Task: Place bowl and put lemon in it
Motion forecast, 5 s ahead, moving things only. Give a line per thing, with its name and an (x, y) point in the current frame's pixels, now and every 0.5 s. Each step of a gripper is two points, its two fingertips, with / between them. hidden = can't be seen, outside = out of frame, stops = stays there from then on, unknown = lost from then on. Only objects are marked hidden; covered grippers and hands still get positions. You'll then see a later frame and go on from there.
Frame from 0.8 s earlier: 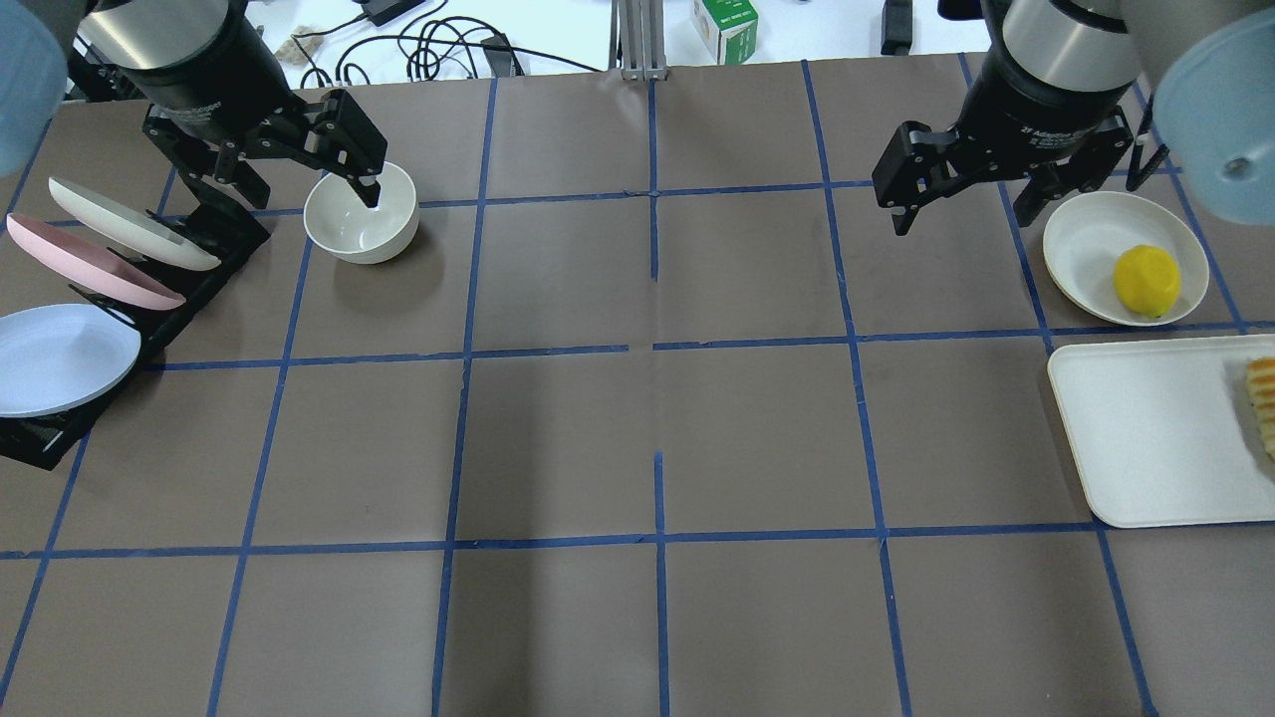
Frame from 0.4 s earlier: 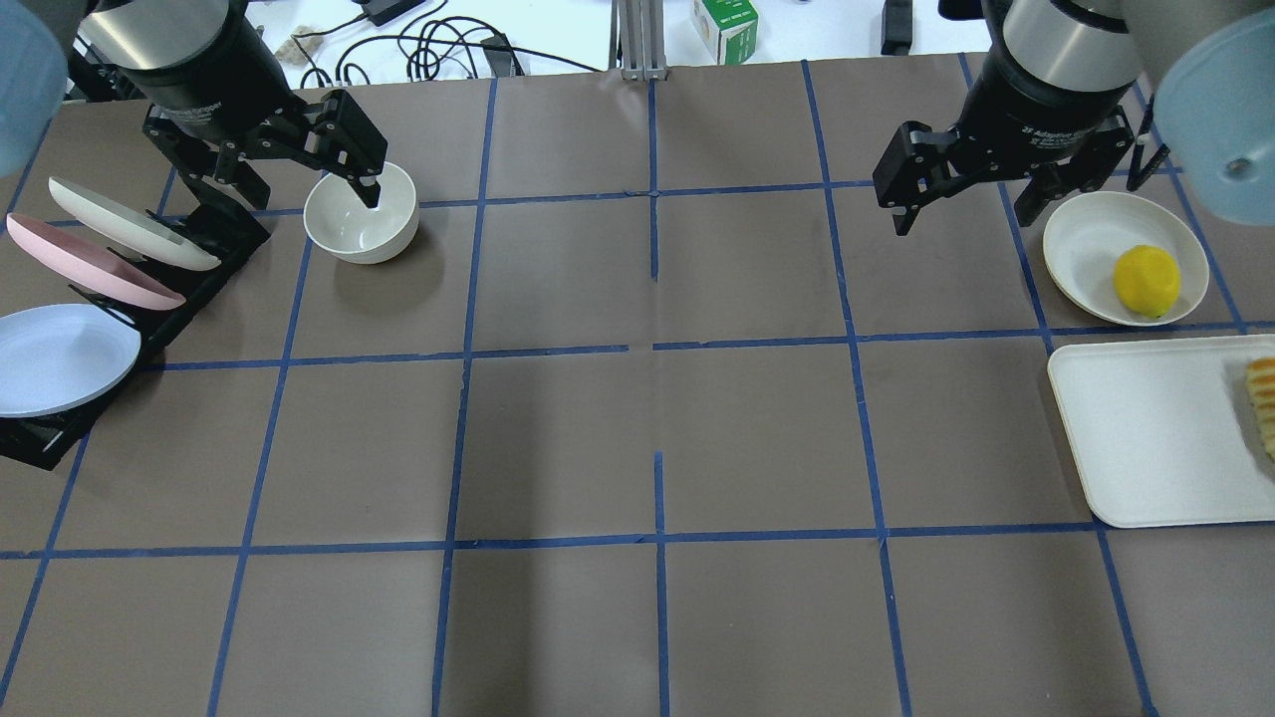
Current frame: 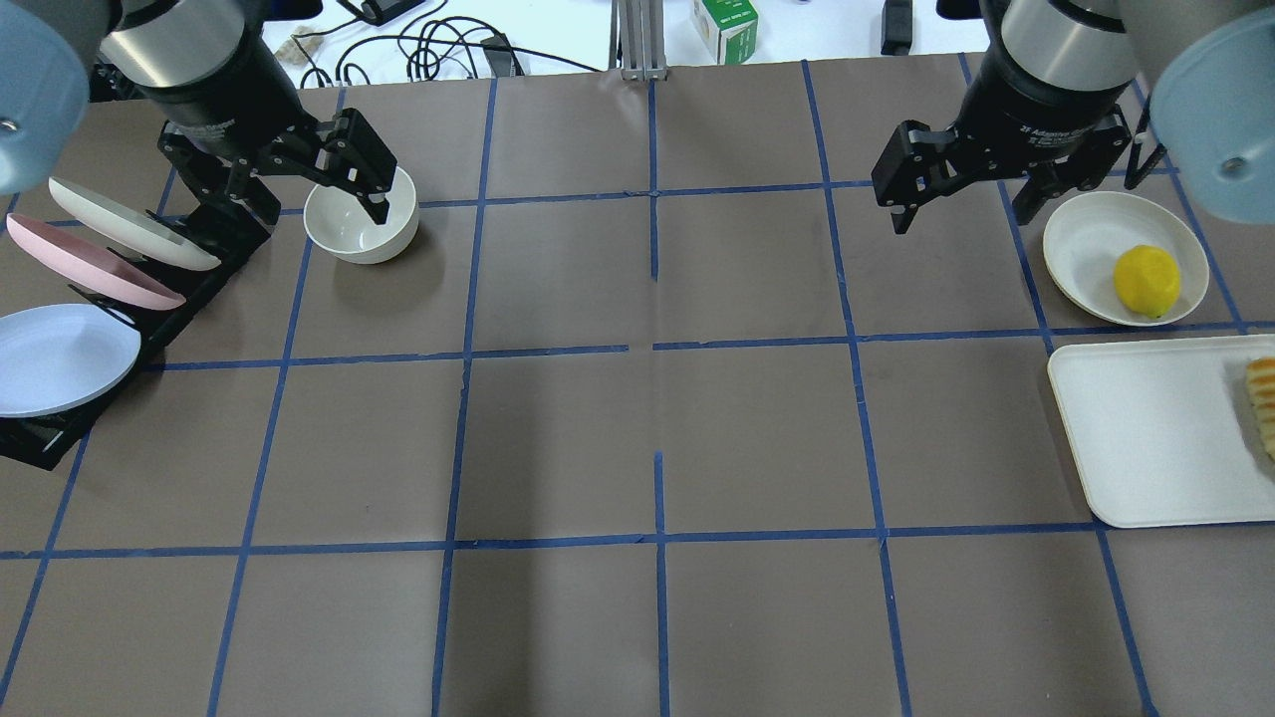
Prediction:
white bowl: (361, 213) (361, 213) (361, 213) (361, 213) (361, 213) (366, 212) (382, 203) (438, 207) (615, 288) (636, 306) (638, 312)
yellow lemon: (1145, 281) (1145, 281) (1145, 281) (1145, 281) (1145, 281) (1145, 281) (1145, 281) (1157, 269) (1153, 238) (1013, 248) (902, 263)
robot's left gripper: (281, 215)/(379, 214) (297, 211)/(391, 209) (296, 180)/(373, 179) (290, 191)/(354, 194) (291, 203)/(352, 204) (313, 218)/(357, 217) (335, 213)/(335, 213) (447, 232)/(447, 232) (560, 298)/(560, 298) (584, 311)/(584, 311) (558, 299)/(594, 296)
robot's right gripper: (901, 224)/(1012, 217) (949, 200)/(1062, 194) (1064, 180)/(1171, 166) (1168, 225)/(1258, 210) (1160, 290)/(1235, 274) (1117, 296)/(1185, 283) (1116, 296)/(1162, 287) (1141, 273)/(1187, 263) (1120, 254)/(1172, 245) (988, 257)/(1040, 251) (855, 274)/(907, 272)

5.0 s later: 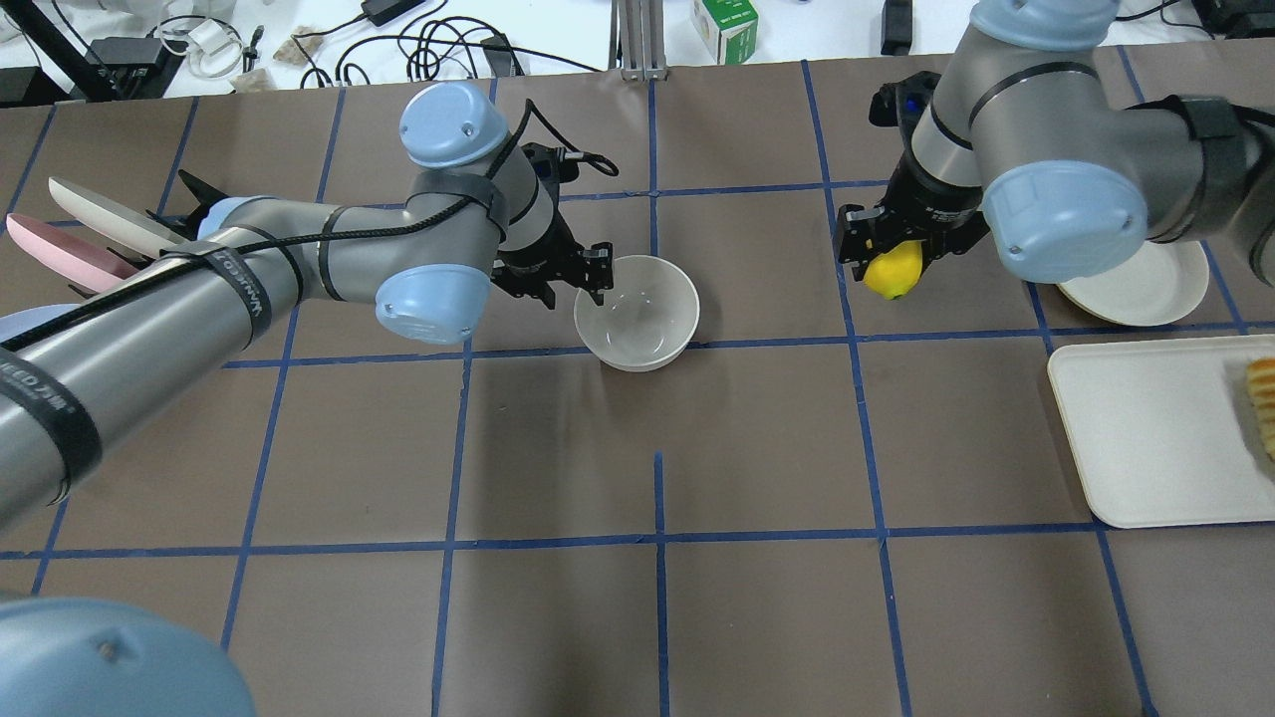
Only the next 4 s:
yellow lemon: (892, 265) (796, 282) (660, 298) (643, 315) (634, 326) stops
robot's left gripper: (549, 294)/(591, 291) (413, 255)/(491, 263) (317, 241)/(404, 254) (298, 245)/(387, 256) (297, 243)/(387, 253) (281, 236)/(374, 240) (274, 230)/(369, 230) stops
robot's right gripper: (850, 275)/(902, 273) (764, 284)/(816, 286) (631, 301)/(681, 302) (611, 322)/(658, 322) (612, 335)/(659, 334) (608, 322)/(681, 319) (686, 266)/(779, 261) (836, 222)/(949, 221) (852, 231)/(965, 223)

